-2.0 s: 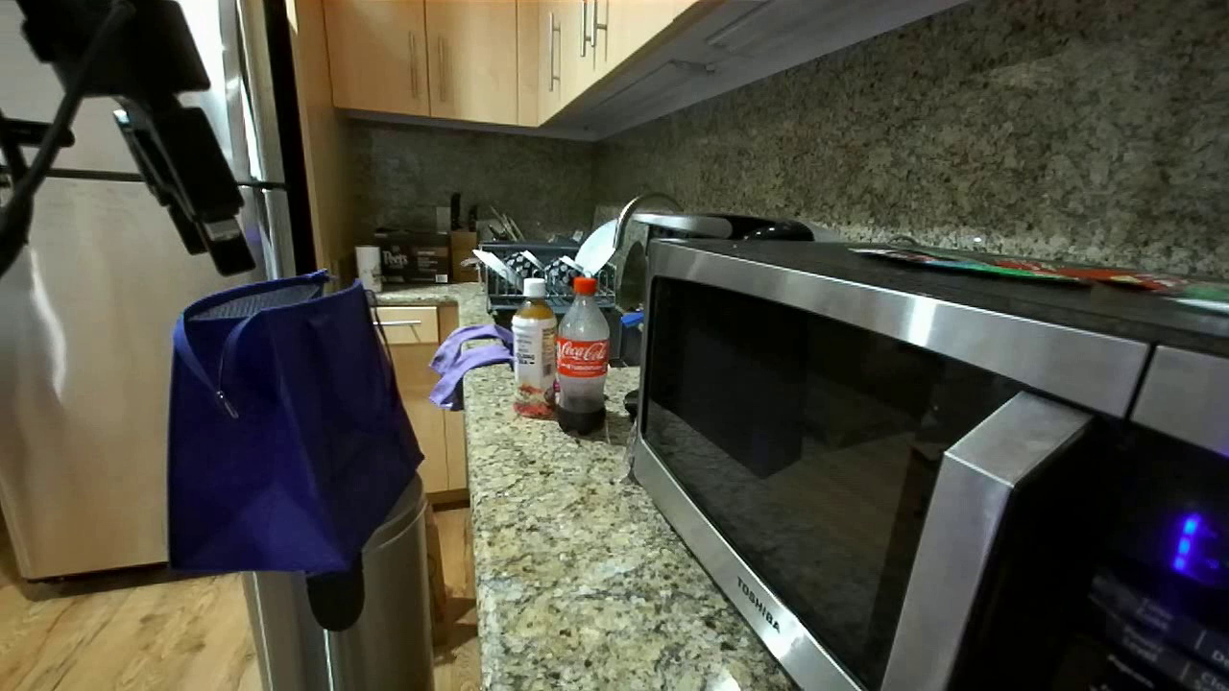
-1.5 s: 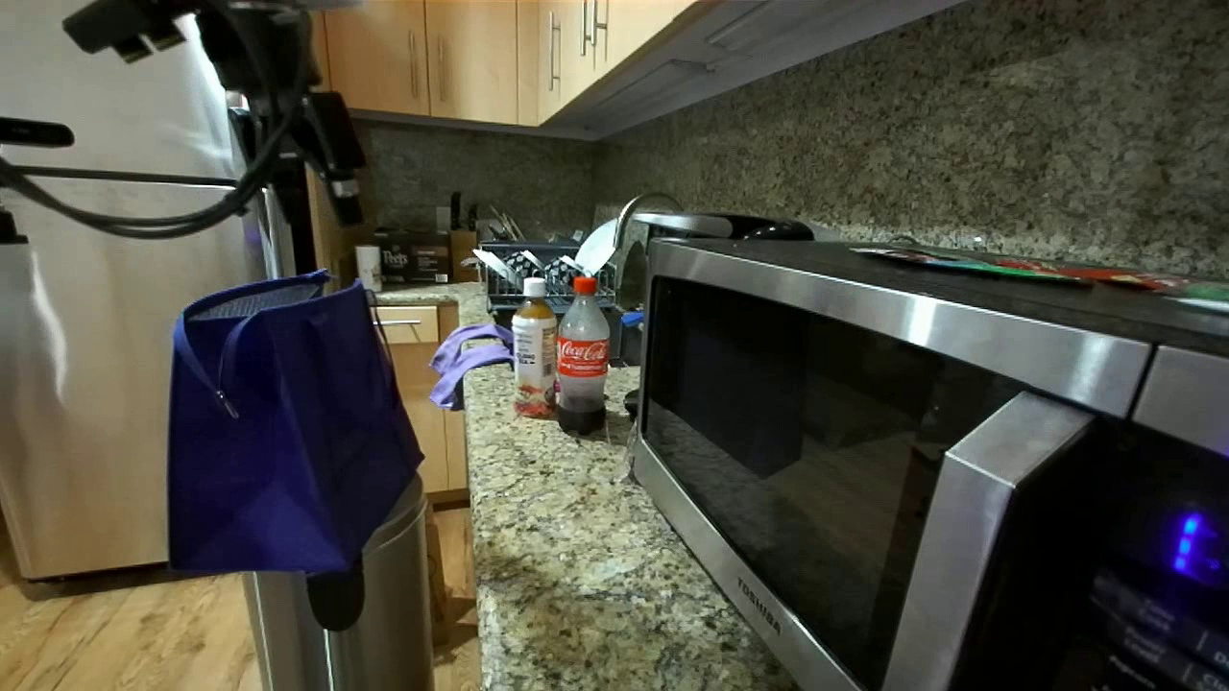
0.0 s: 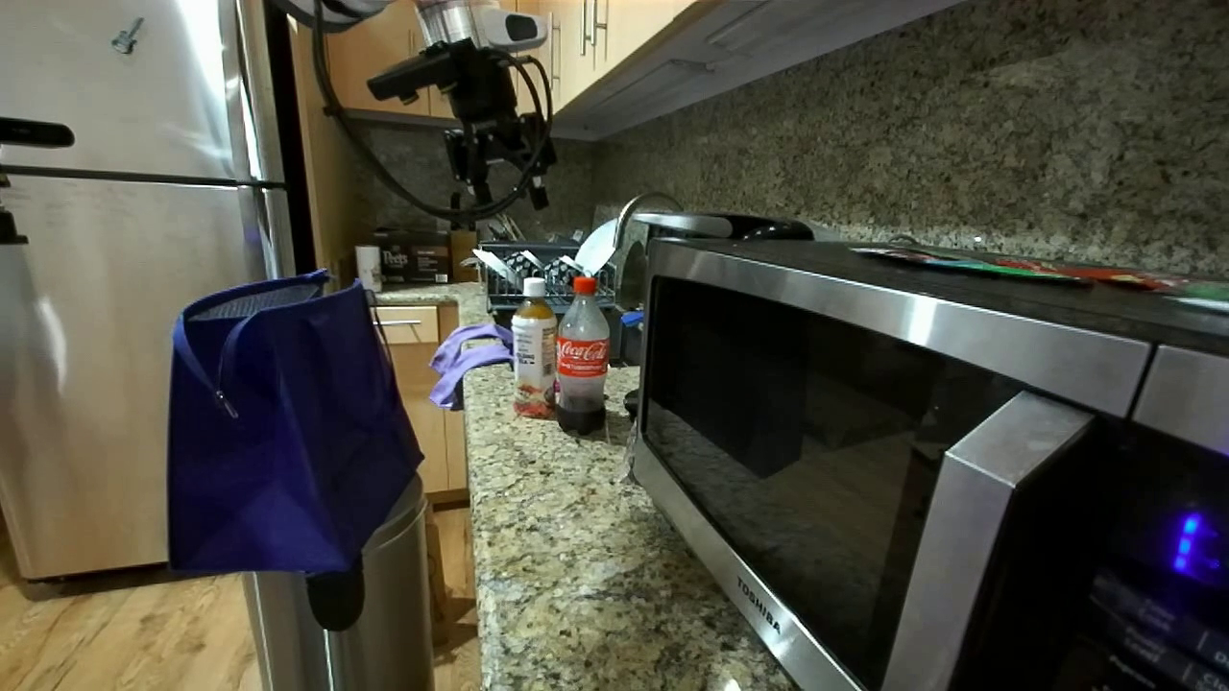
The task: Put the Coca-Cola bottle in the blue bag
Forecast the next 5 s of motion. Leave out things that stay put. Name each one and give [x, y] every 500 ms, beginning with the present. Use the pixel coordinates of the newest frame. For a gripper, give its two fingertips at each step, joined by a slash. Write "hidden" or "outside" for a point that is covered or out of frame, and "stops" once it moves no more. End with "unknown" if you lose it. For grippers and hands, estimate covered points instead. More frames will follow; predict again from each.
gripper: [541, 209]/[492, 215] [552, 228]/[504, 231] [561, 241]/[515, 244] [597, 253]/[552, 256] [611, 284]/[571, 284] [605, 281]/[586, 281] [602, 283]/[594, 283] [612, 281]/[581, 282] [621, 274]/[575, 276] [633, 276]/[587, 278] [630, 269]/[601, 271]

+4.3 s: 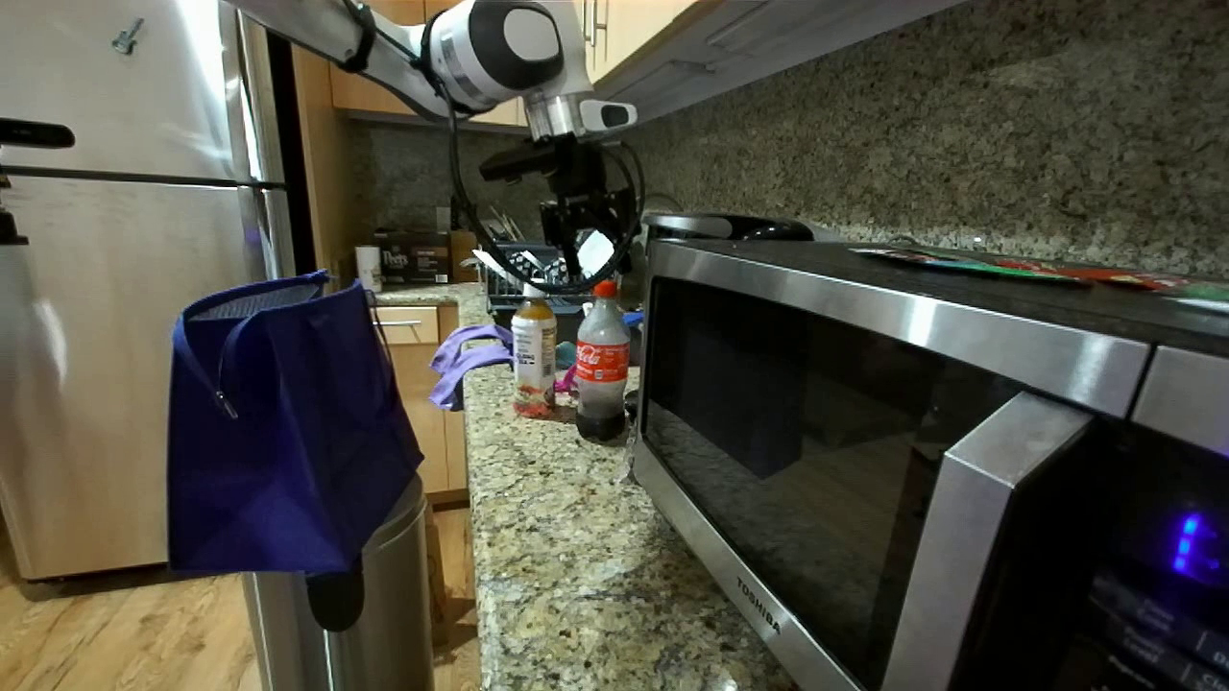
gripper: [625, 273]/[579, 275] [635, 271]/[595, 273] [630, 266]/[598, 269] [635, 260]/[588, 264] [626, 263]/[580, 266] [626, 263]/[579, 266] [624, 280]/[576, 282] [633, 300]/[581, 301] [625, 314]/[572, 312] [638, 303]/[584, 302] [627, 313]/[593, 311]

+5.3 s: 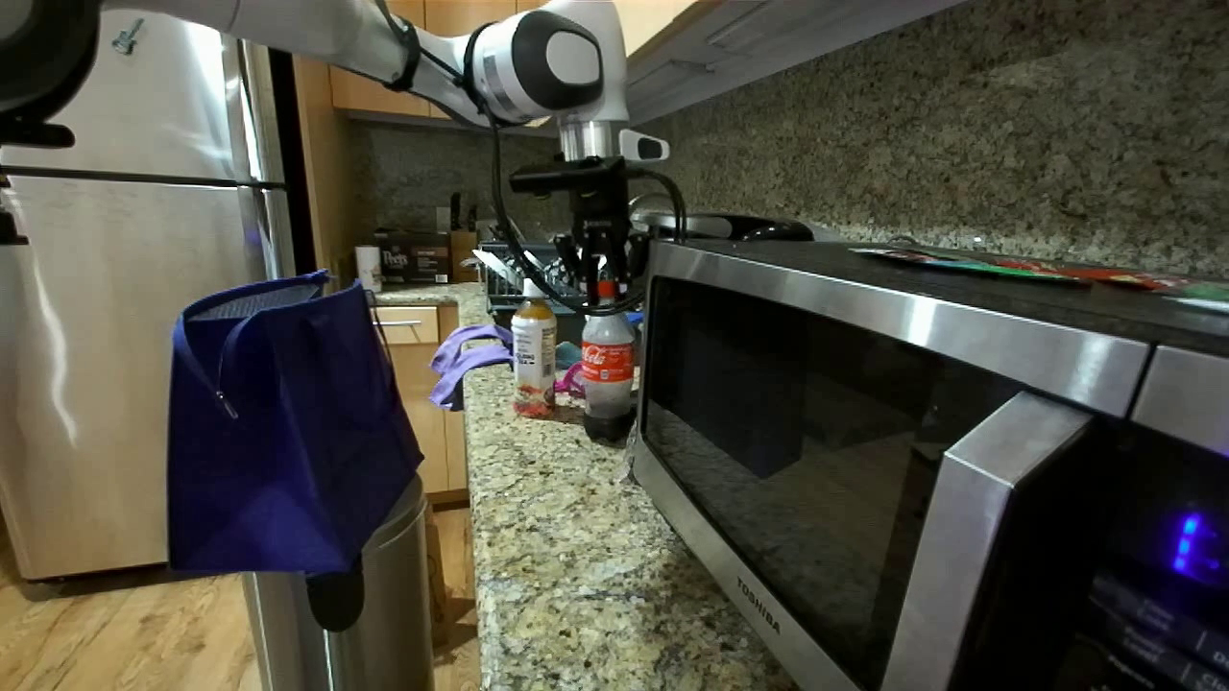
Coca-Cola bottle: [607, 365] [610, 365] [603, 311] [581, 234] [564, 212] [546, 195] [515, 182] [453, 168] [406, 180] [359, 193] [321, 201]
gripper: [621, 311]/[598, 310] [620, 309]/[598, 308] [611, 255]/[588, 256] [587, 172]/[562, 176] [541, 112]/[514, 118] [546, 126]/[520, 132] [515, 120]/[489, 125] [452, 102]/[426, 106] [387, 158]/[359, 159] [341, 159]/[313, 160] [318, 140]/[290, 143]

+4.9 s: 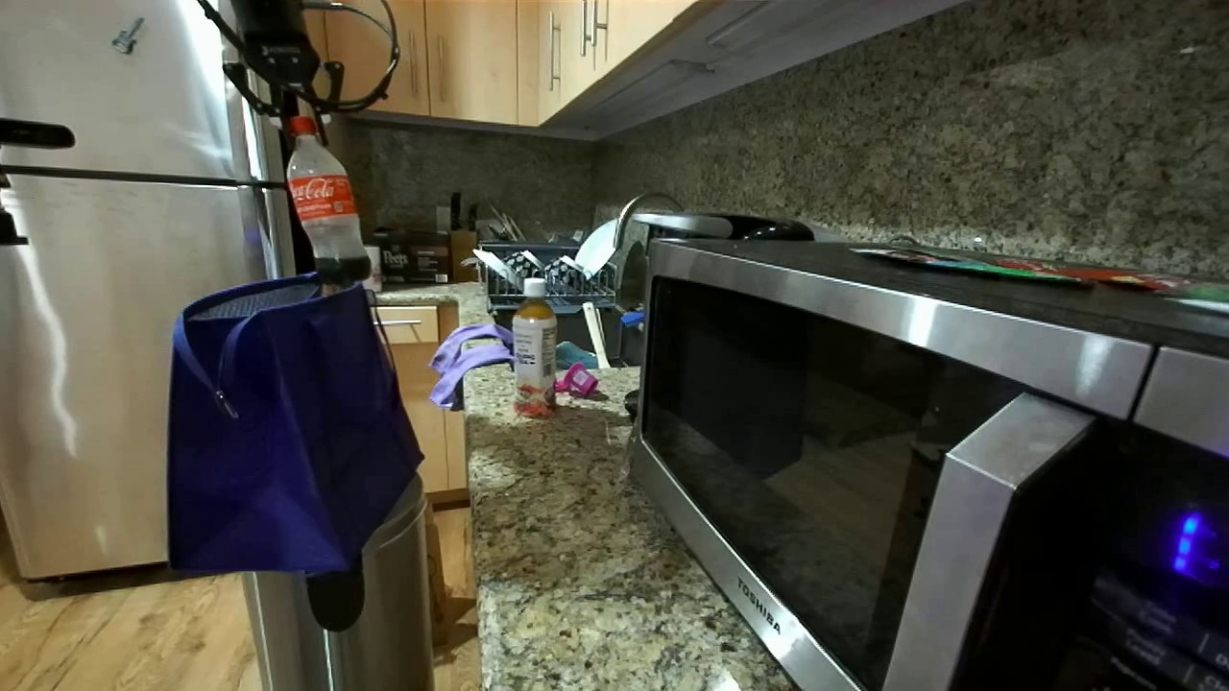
Coca-Cola bottle: [325, 203] [311, 200] [295, 217] [270, 220] [245, 199] [262, 218] [282, 262] [278, 309] hidden hidden hidden
gripper: [325, 145]/[296, 148] [310, 143]/[281, 145] [298, 163]/[269, 164] [276, 170]/[247, 169] [240, 141]/[209, 140] [266, 159]/[237, 157] [298, 209]/[270, 206] [301, 255]/[275, 251] [293, 289]/[269, 286] [341, 314]/[317, 312] [364, 348]/[341, 347]

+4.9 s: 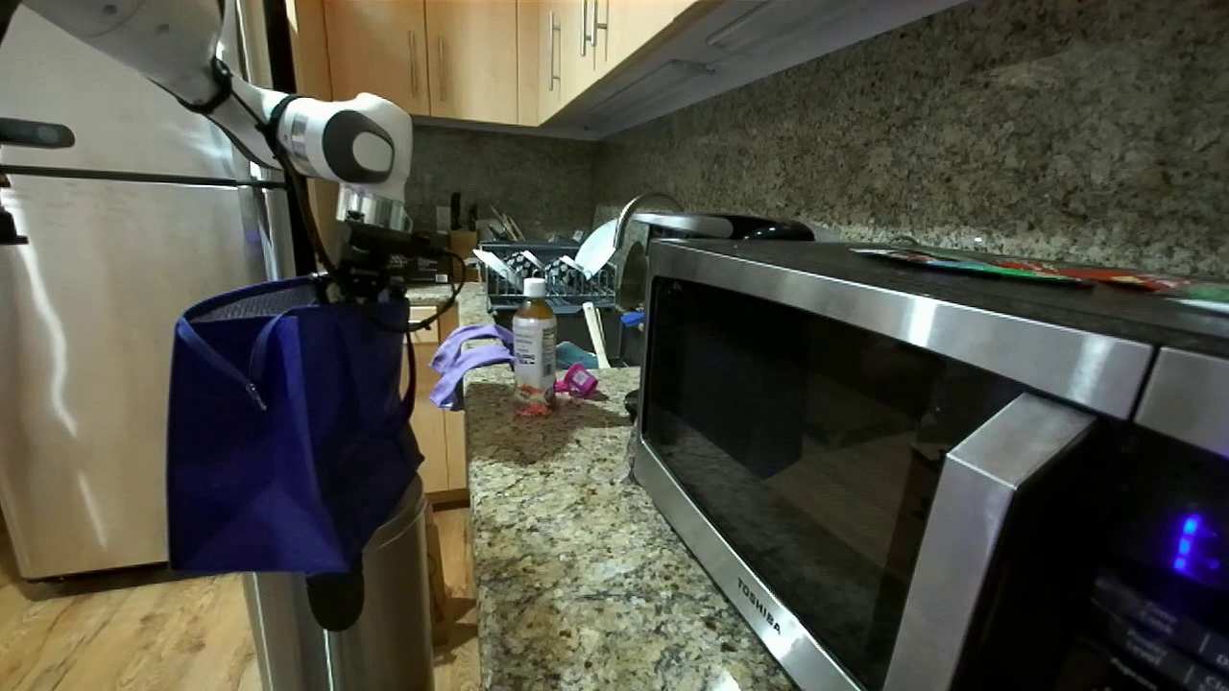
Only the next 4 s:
gripper: [364, 343]/[341, 343] [353, 376]/[330, 375] [328, 391]/[300, 391] [341, 391]/[285, 392] [342, 352]/[279, 356] [338, 289]/[276, 296] [351, 193]/[290, 210] [431, 156]/[368, 177] [505, 178]/[440, 196]

